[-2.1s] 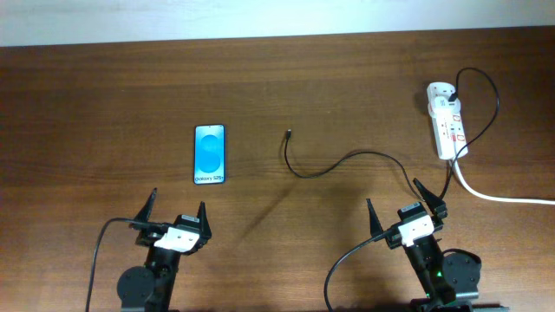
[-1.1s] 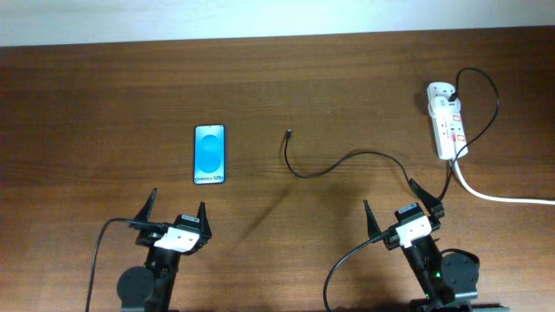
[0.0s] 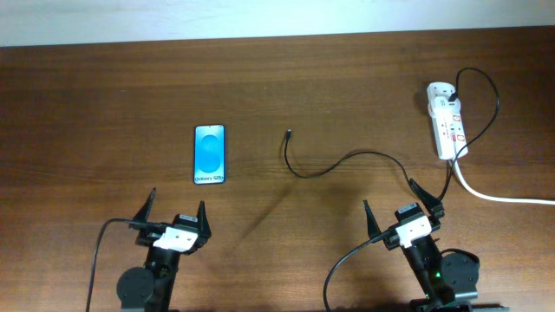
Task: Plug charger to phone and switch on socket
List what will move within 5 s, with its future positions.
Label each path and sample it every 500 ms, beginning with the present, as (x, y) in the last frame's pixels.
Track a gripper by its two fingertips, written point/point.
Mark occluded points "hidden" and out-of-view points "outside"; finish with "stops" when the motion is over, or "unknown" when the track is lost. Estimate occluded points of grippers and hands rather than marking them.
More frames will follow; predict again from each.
blue-screen Galaxy phone: (209, 154) (209, 154) (209, 154) (209, 154) (209, 154) (209, 154) (209, 154) (214, 148) (225, 133) (237, 121) (255, 112)
robot's left gripper: (154, 192)/(200, 203) (130, 167)/(186, 175) (172, 87)/(215, 103) (182, 125)/(221, 121) (172, 141)/(213, 135) (192, 148)/(230, 148) (191, 154)/(227, 153) (194, 153)/(225, 151) (199, 153)/(224, 147) (227, 120)/(248, 103) (250, 125)/(264, 99)

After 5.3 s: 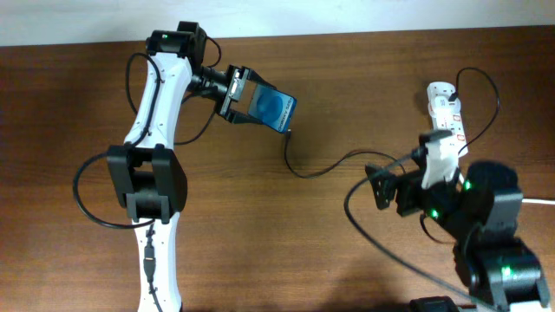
blue-screen Galaxy phone: (267, 107) (276, 107) (288, 126) (291, 132) (310, 126) (346, 63) (336, 70) (331, 69) (321, 65) (271, 51) (222, 47)
robot's left gripper: (263, 119)/(273, 90) (272, 115)/(278, 83) (282, 140)/(294, 114) (284, 142)/(297, 116) (290, 132)/(294, 123) (304, 72)/(308, 60) (311, 66)/(314, 53) (321, 67)/(323, 60) (316, 60)/(317, 57) (279, 46)/(279, 44) (221, 39)/(221, 38)
robot's right gripper: (368, 167)/(411, 153) (342, 153)/(375, 150) (304, 126)/(323, 137) (294, 129)/(306, 134) (296, 132)/(296, 132) (356, 58)/(356, 58) (339, 67)/(339, 68) (327, 68)/(327, 68) (318, 63)/(318, 69) (295, 67)/(302, 85) (283, 142)/(298, 144)

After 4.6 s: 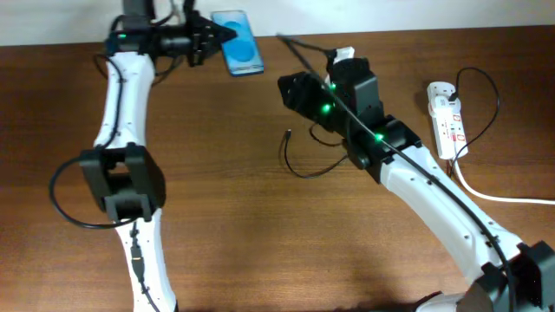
blue-screen Galaxy phone: (238, 42) (221, 51) (221, 58) (222, 60) (223, 60) (235, 59) (270, 53) (284, 38) stops
black charger cable plug: (288, 134) (288, 134) (288, 134) (287, 134) (288, 130) (297, 113) (276, 115) (285, 90) (282, 85) (280, 81) (295, 74)
robot's left gripper: (240, 37)/(240, 36) (220, 46)/(220, 45) (220, 51)/(220, 50) (220, 53)/(220, 52) (220, 53)/(220, 53) (232, 51)/(232, 51) (265, 46)/(265, 45) (282, 28)/(282, 27) stops
robot's right gripper: (282, 79)/(299, 89) (280, 143)/(295, 146) (282, 136)/(293, 140) (280, 138)/(288, 141) (292, 143)/(292, 143) (305, 127)/(306, 127) (275, 123)/(275, 123) (283, 103)/(283, 103) (282, 99)/(282, 99) (281, 93)/(281, 93) (295, 86)/(295, 87)

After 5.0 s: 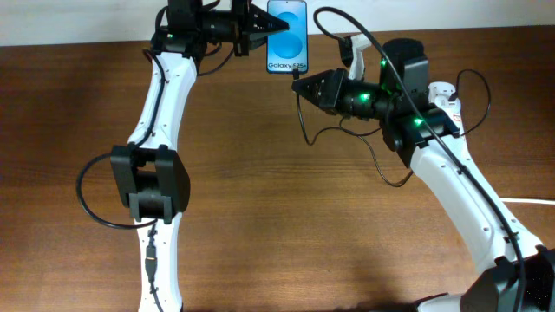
blue-screen Galaxy phone: (287, 36) (284, 31) (285, 30) (288, 30) (291, 31) (291, 31) (292, 30) (293, 41) (289, 74) (274, 112) (259, 133)
black charger cable plug: (296, 74) (287, 83) (291, 77) (292, 76) (293, 76) (294, 76) (295, 74) (295, 84) (289, 115) (273, 149) (258, 168)
robot's left gripper: (286, 27)/(286, 26) (282, 23)/(282, 22) (282, 22)/(282, 21) (286, 22)/(286, 21) (290, 22)/(290, 22) (289, 23)/(289, 22) (292, 22)/(292, 21) (294, 22)/(294, 21) (288, 48)/(288, 47) (270, 117)/(271, 117) (252, 129)/(258, 128)
robot's right gripper: (296, 85)/(296, 85) (288, 96)/(288, 96) (292, 88)/(293, 88) (292, 87)/(293, 88) (293, 89)/(293, 89) (295, 89)/(295, 89) (296, 85)/(296, 85) (297, 82)/(298, 83) (320, 77)/(332, 89) (327, 112)/(347, 120) (327, 116)/(348, 124)

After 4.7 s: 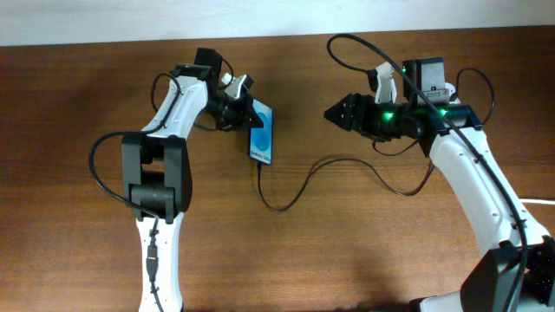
robot's left gripper: (261, 125)/(262, 125) (243, 132)/(255, 129) (188, 107)/(216, 99) (159, 109)/(195, 100) stops
robot's right gripper: (327, 114)/(347, 122) (327, 117)/(348, 125) (327, 119)/(349, 127) (327, 120)/(349, 127) (508, 89)/(549, 112) (509, 94)/(537, 118) (462, 114)/(490, 134) (455, 118)/(484, 138) (519, 112)/(549, 141) (427, 76)/(474, 86) (437, 122)/(493, 130)

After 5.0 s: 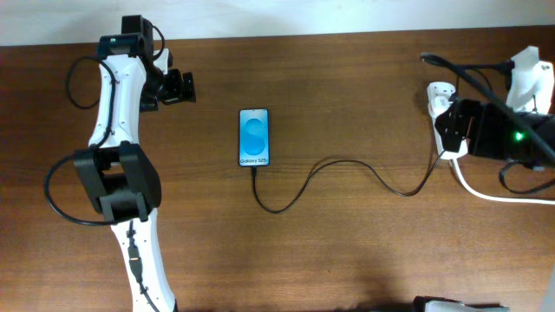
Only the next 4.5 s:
robot's left gripper: (159, 110)/(195, 100) (159, 110)/(195, 100) (159, 109)/(195, 100) (159, 109)/(195, 100) (161, 108)/(197, 99) (130, 134)/(185, 136) (141, 188)/(191, 191) (147, 196)/(194, 200) stops
robot's right gripper: (437, 122)/(493, 130) (442, 106)/(503, 106) (408, 169)/(465, 161) (384, 191)/(430, 182) stops

